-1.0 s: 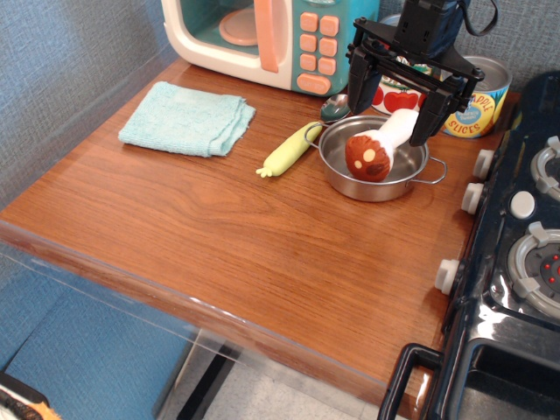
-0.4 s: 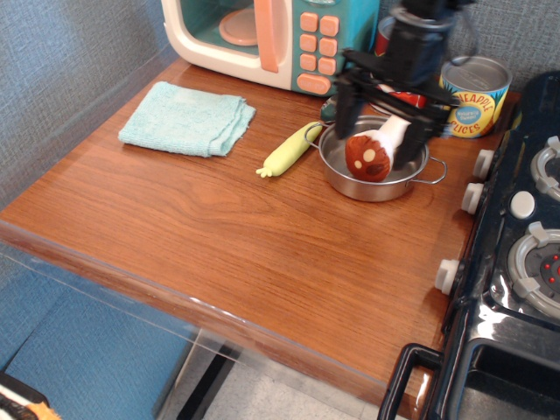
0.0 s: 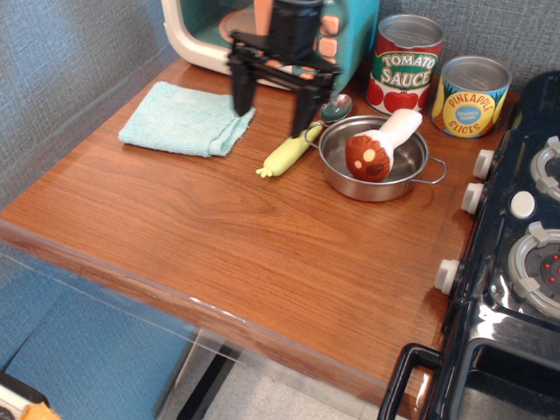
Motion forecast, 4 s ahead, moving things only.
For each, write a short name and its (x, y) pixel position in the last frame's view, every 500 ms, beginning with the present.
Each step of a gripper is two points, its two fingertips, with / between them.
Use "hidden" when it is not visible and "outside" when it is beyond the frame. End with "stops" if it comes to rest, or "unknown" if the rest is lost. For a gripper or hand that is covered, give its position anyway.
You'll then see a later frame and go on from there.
light blue folded cloth: (185, 121) (185, 121) (185, 121) (188, 120) (199, 119) (184, 154) (163, 197) (150, 220) (147, 225)
black robot gripper: (242, 114)/(298, 136) (166, 112)/(223, 131) (130, 109)/(185, 122) (146, 106)/(195, 118) (163, 104)/(207, 117) (148, 135)/(193, 151) (125, 172)/(172, 193) (113, 185)/(165, 208) (122, 143)/(178, 168)

